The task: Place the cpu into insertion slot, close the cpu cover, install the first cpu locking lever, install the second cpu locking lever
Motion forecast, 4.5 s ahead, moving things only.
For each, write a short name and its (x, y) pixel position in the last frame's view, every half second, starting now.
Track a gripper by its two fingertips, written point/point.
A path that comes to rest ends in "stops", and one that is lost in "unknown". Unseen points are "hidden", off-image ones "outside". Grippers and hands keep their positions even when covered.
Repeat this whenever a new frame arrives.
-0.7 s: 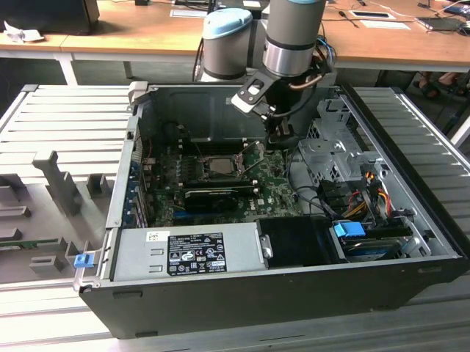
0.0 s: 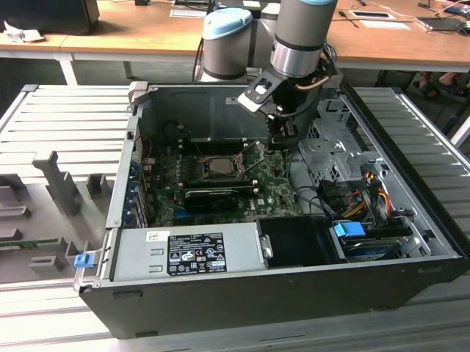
metal CPU socket cover: (251, 156) (250, 155) (248, 155) (244, 155) (239, 155) (234, 156) (226, 164) (222, 166) stops
gripper: (276, 155)/(276, 155) (274, 158)/(274, 158) (269, 157)/(269, 157) (257, 158)/(257, 158) (248, 159)/(248, 159) (242, 161)/(242, 161) (235, 165)/(235, 165) (228, 165)/(228, 165) stops

